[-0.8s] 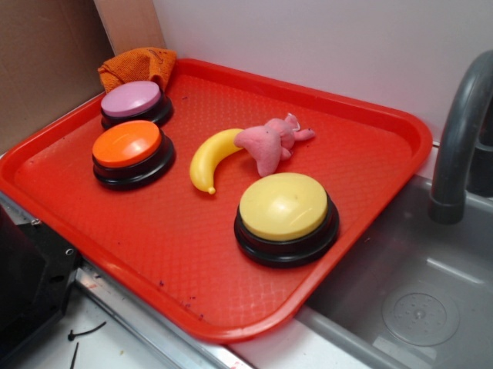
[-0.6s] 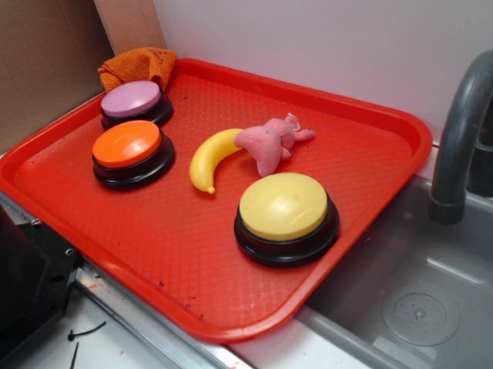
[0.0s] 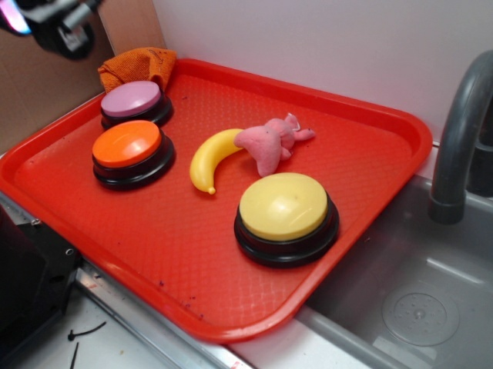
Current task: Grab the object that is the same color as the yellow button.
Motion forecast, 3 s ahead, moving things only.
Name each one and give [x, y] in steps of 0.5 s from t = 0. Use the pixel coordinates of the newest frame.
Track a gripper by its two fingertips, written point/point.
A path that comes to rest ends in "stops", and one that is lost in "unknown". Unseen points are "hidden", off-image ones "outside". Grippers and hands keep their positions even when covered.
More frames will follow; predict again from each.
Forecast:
yellow toy banana: [213, 155] [213, 155] [211, 154] [207, 156] [196, 125] [183, 83] [176, 58]
pink plush toy: [272, 141] [272, 141] [272, 141] [273, 141] [277, 140] [280, 140] [283, 140]
robot's right gripper: [29, 37]/[73, 54] [115, 97]/[157, 120] [176, 125]/[213, 153] [201, 146]/[236, 174] [210, 152]/[232, 168] [190, 131]/[214, 147] [157, 35]/[186, 44]

